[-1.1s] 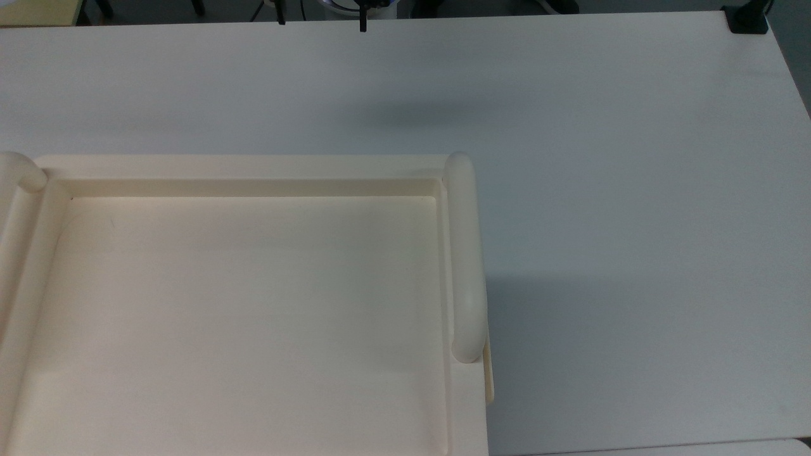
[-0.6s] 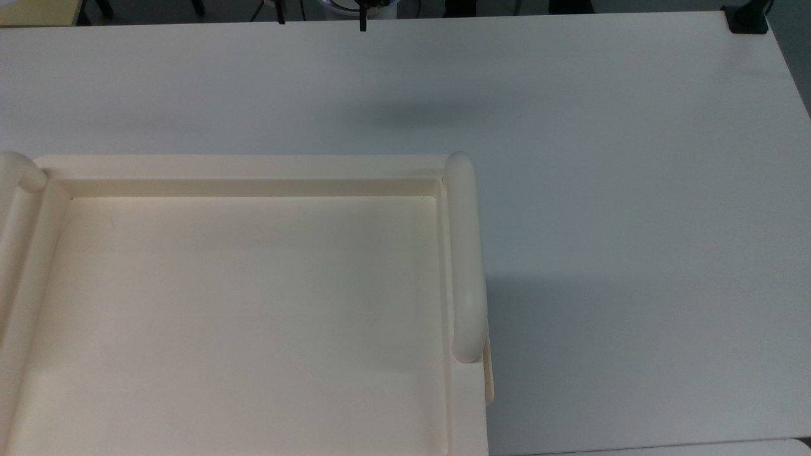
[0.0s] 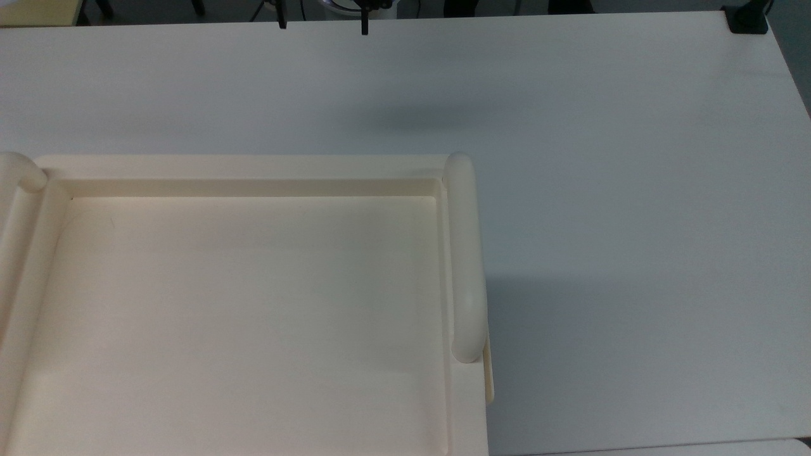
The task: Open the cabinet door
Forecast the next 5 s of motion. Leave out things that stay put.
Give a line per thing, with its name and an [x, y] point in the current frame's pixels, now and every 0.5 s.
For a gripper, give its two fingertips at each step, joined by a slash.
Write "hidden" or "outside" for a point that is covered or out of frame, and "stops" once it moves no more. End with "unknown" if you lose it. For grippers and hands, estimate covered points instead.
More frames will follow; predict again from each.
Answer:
gripper: [289, 24]/[364, 29] [295, 72]/[376, 74] [320, 139]/[404, 138] [330, 173]/[419, 173] [341, 195]/[420, 195] [353, 198]/[422, 198] [363, 205]/[413, 205] [376, 213]/[420, 212] [388, 213]/[404, 212] [369, 176]/[393, 176] [301, 79]/[374, 85]

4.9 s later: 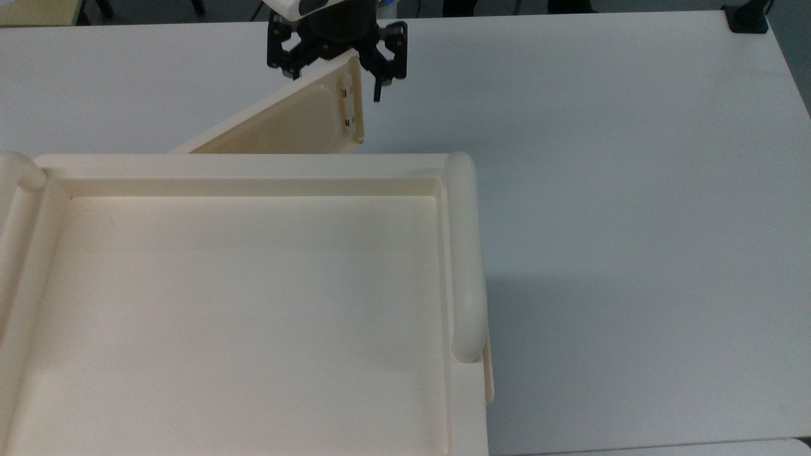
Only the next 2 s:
cream cabinet door: [258, 149] [226, 127] [202, 115] [185, 110] [165, 107]
gripper: [304, 91]/[374, 97] outside outside [260, 9]/[345, 11] [216, 29]/[298, 35]

